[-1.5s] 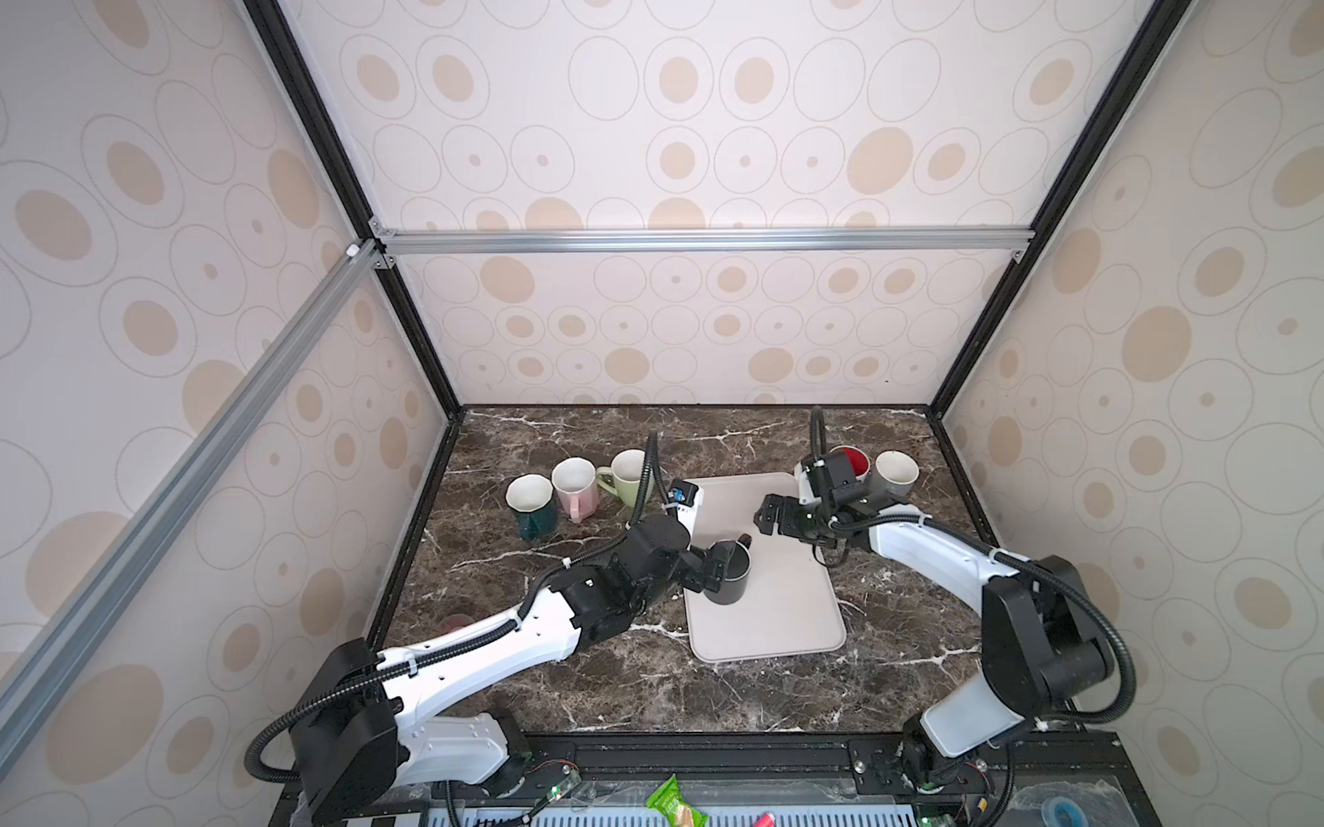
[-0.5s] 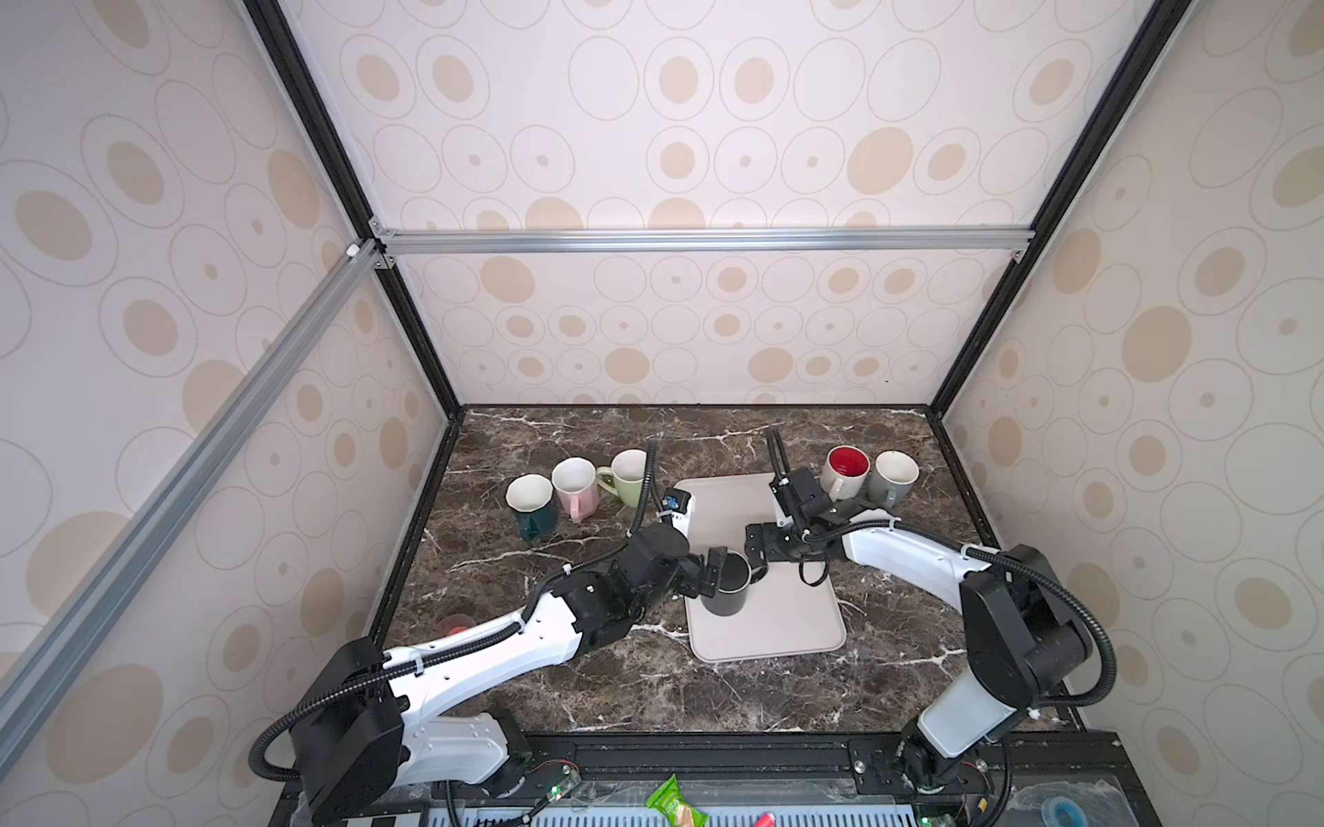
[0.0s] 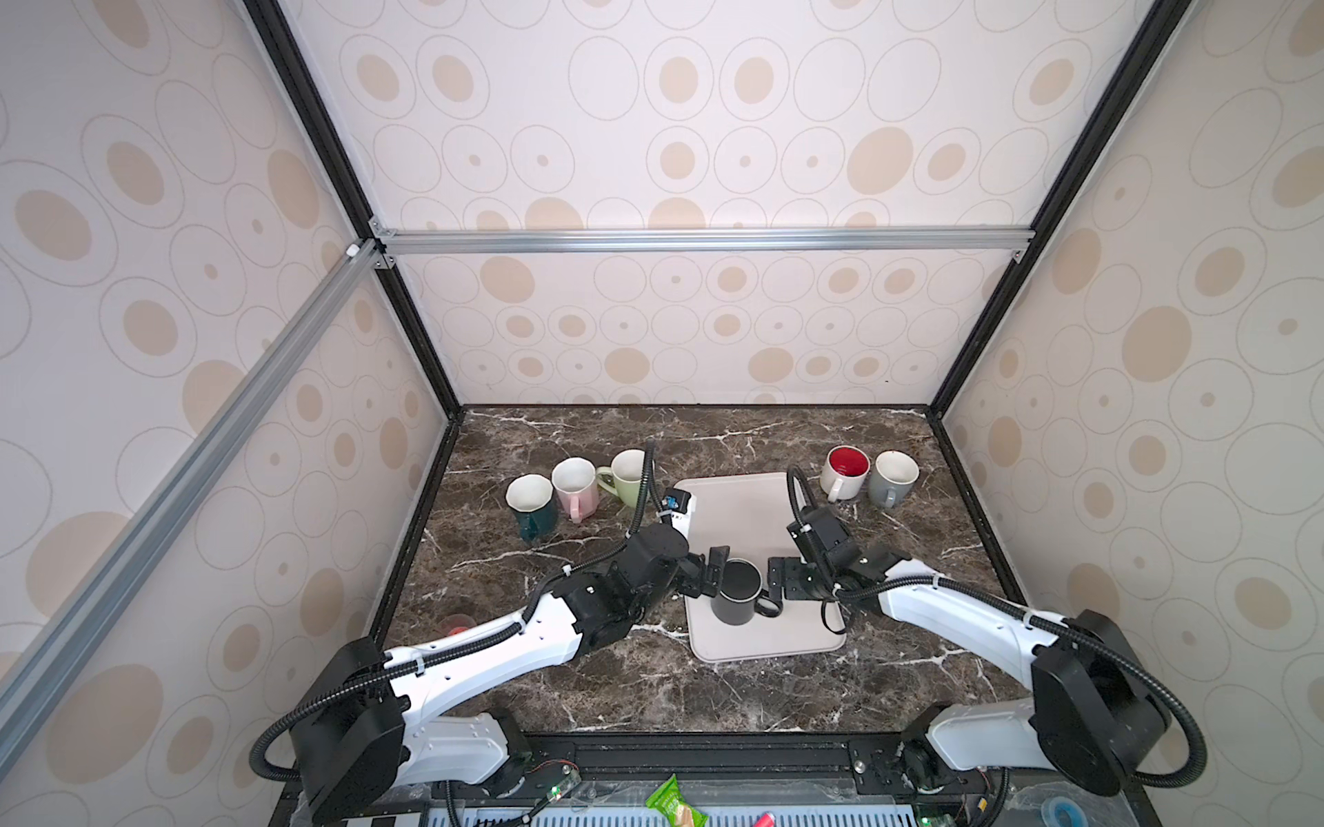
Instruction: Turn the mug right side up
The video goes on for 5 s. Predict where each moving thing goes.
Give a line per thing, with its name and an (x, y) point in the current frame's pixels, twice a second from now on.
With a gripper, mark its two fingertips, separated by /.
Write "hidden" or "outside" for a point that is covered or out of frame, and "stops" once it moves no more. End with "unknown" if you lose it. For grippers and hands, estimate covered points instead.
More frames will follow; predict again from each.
black mug: (737, 591) (728, 594) (720, 596) (716, 598) (716, 598) (716, 598) (716, 598) (716, 596) stops
robot's left gripper: (673, 534)/(727, 550) (677, 537)/(730, 551) (668, 537)/(722, 549) (641, 552)/(694, 562) (645, 588)/(696, 605) (661, 608)/(711, 630) (670, 609)/(714, 631) (680, 602)/(711, 617) (685, 606)/(706, 617) (691, 606)/(700, 611) (689, 603)/(698, 608)
robot's right gripper: (768, 576)/(815, 578) (747, 605)/(796, 602) (718, 624)/(766, 621) (723, 611)/(772, 611) (782, 632)/(818, 636) (783, 639)/(820, 643) stops

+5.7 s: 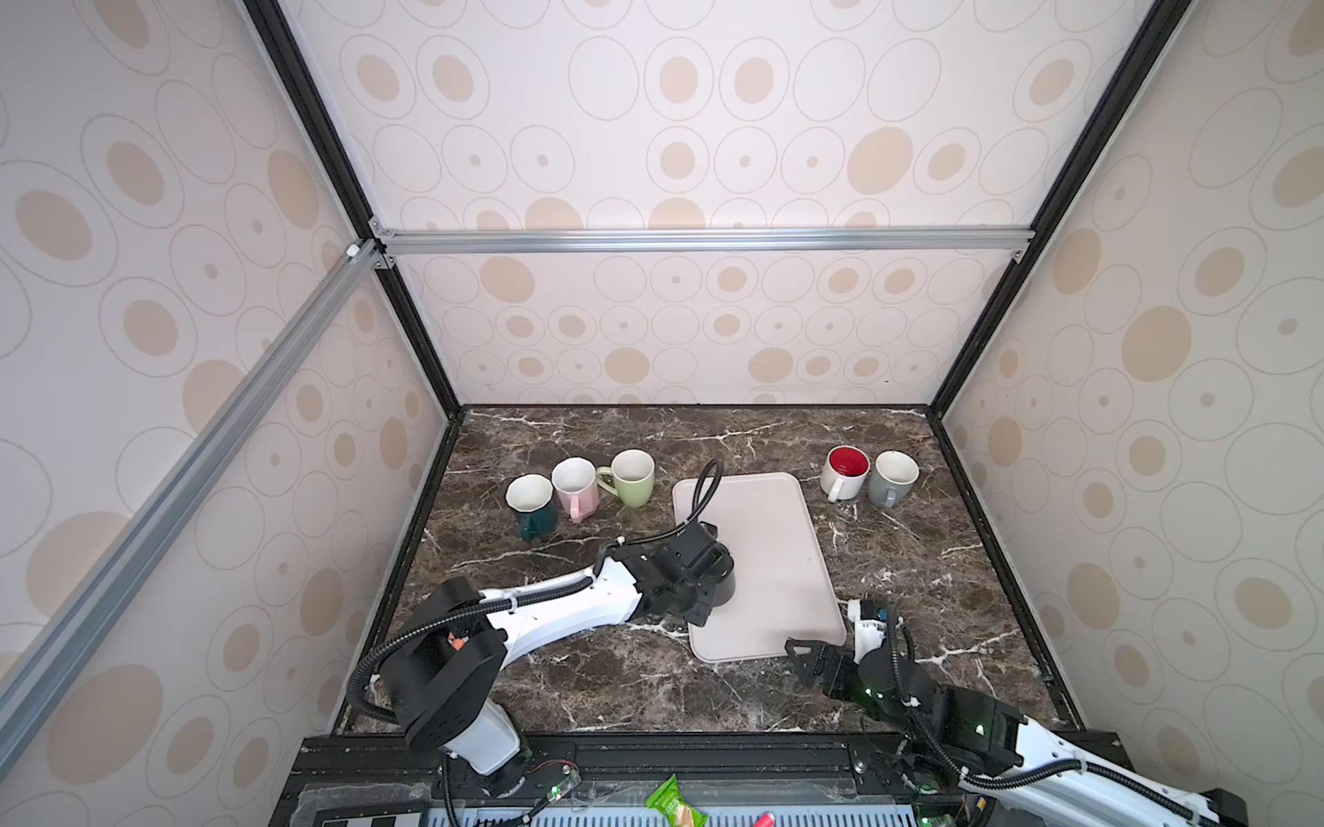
black mug: (710, 577) (703, 549) (696, 521) (694, 498) (708, 494) (717, 491) (716, 488) (713, 490) (724, 498) (756, 512) (788, 527)
robot's left gripper: (692, 595)/(701, 599) (699, 575)/(708, 579) (689, 549)/(698, 551) (684, 528)/(690, 529) (701, 523)/(706, 523) (708, 524)/(712, 524) (710, 525)/(714, 525) (710, 524)/(713, 524) (692, 530)/(717, 531) (684, 532)/(713, 531) (675, 534)/(707, 532)
robot's right gripper: (786, 643)/(822, 653) (776, 648)/(813, 654) (735, 591)/(763, 596) (722, 556)/(737, 560) (728, 543)/(735, 541) (717, 534)/(721, 534) (712, 531)/(714, 531) (711, 529)/(712, 529) (720, 535)/(721, 536) (737, 544)/(740, 545) (771, 565)/(774, 566)

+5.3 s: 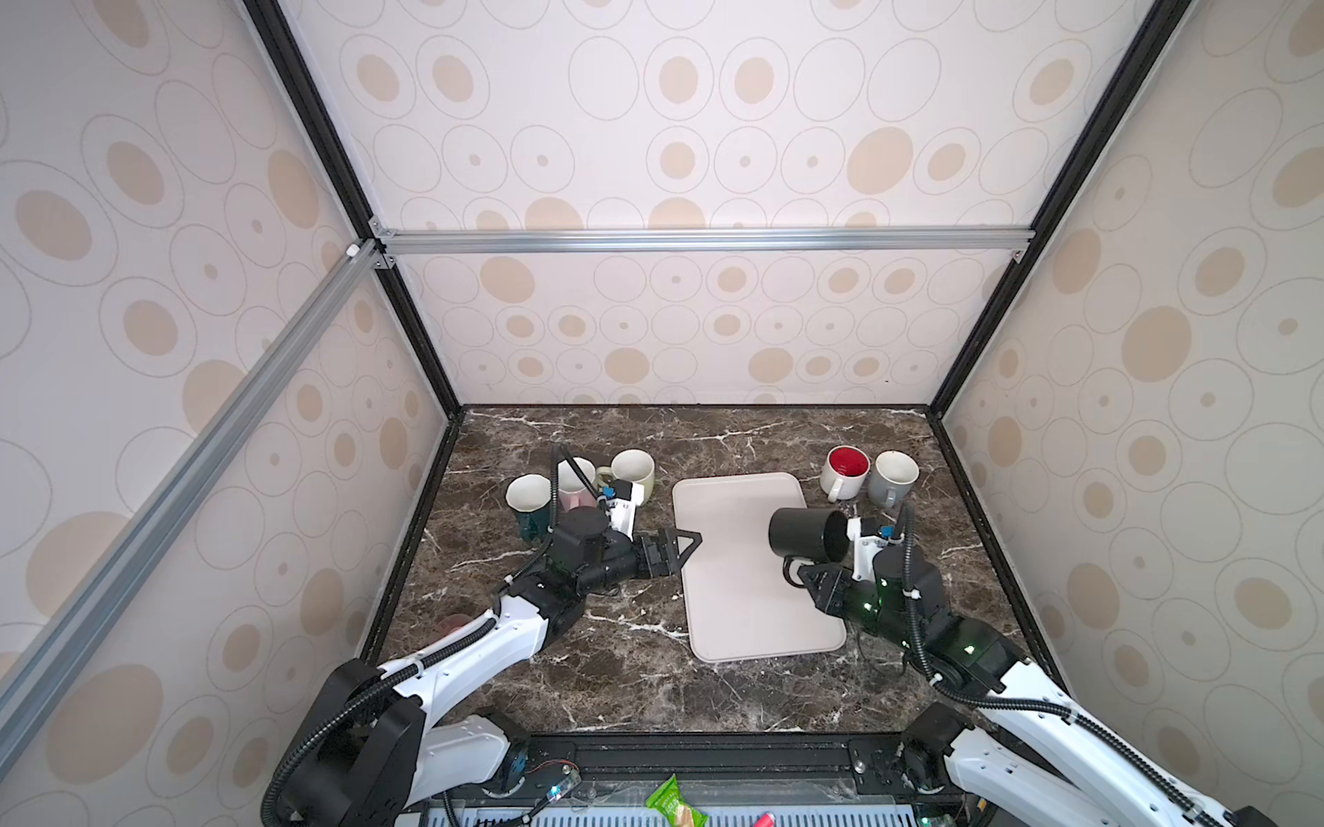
black mug: (807, 535) (854, 502) (902, 487) (944, 484) (945, 484) (936, 484) stops
robot's left gripper: (665, 542)/(699, 539) (638, 552)/(679, 551) (633, 565)/(673, 569) (631, 562)/(671, 567) (631, 565)/(672, 570) (631, 569)/(672, 574) (631, 572)/(672, 576) (631, 572)/(672, 576) (628, 568)/(670, 572) (600, 541)/(649, 541) (532, 529)/(588, 521)
robot's right gripper: (801, 568)/(807, 569) (847, 537)/(854, 539) (893, 515)/(901, 518) (931, 522)/(938, 527) (935, 514)/(941, 518) (925, 495)/(932, 499) (923, 499)/(929, 503) (914, 485)/(942, 501) (926, 492)/(962, 513) (902, 517)/(939, 537) (873, 517)/(915, 531)

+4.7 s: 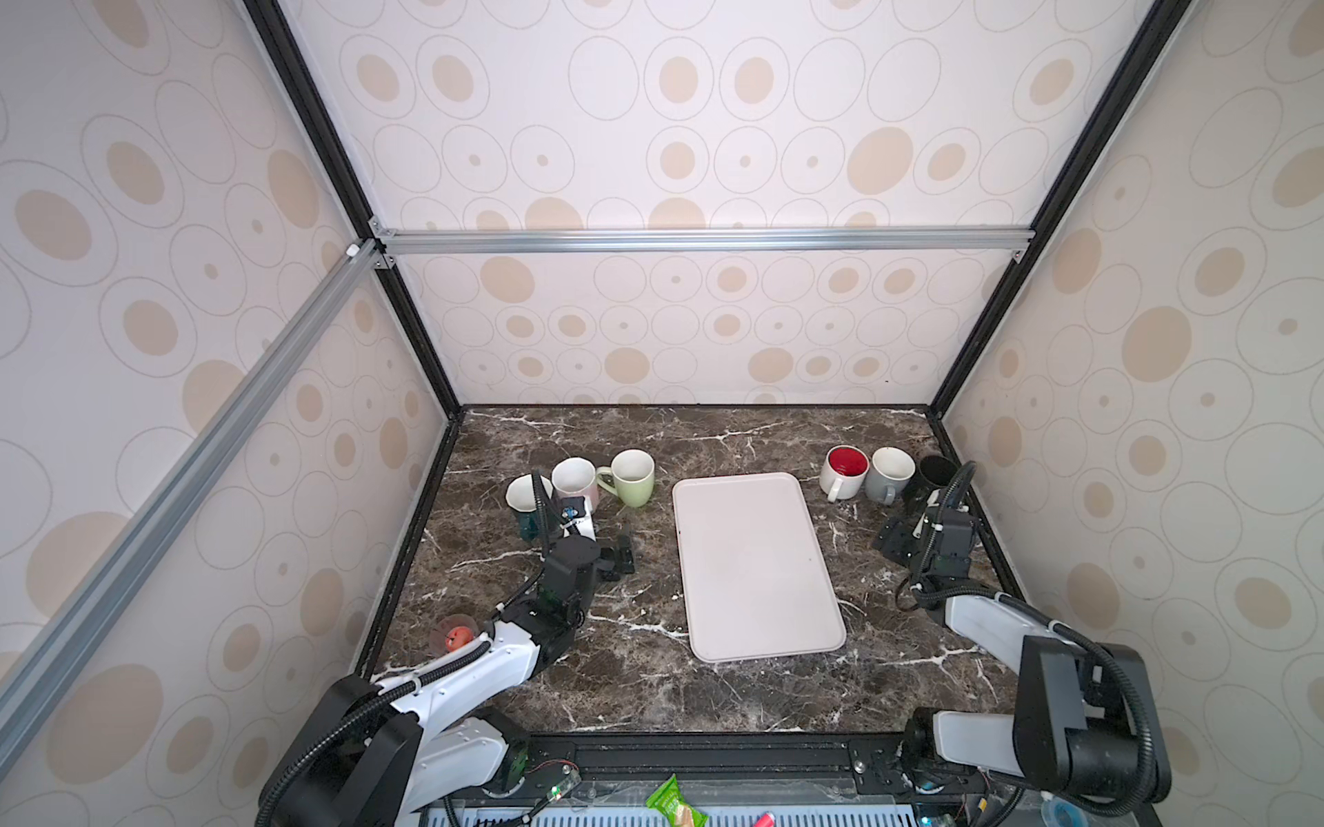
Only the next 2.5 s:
robot's left gripper: (573, 530)/(626, 527) (513, 532)/(570, 521) (489, 545)/(549, 535) (496, 534)/(555, 528) (489, 532)/(546, 525) (492, 516)/(548, 511)
robot's right gripper: (885, 519)/(925, 538) (874, 515)/(916, 529) (859, 513)/(904, 522) (866, 513)/(912, 523) (870, 508)/(916, 519) (857, 513)/(904, 519)

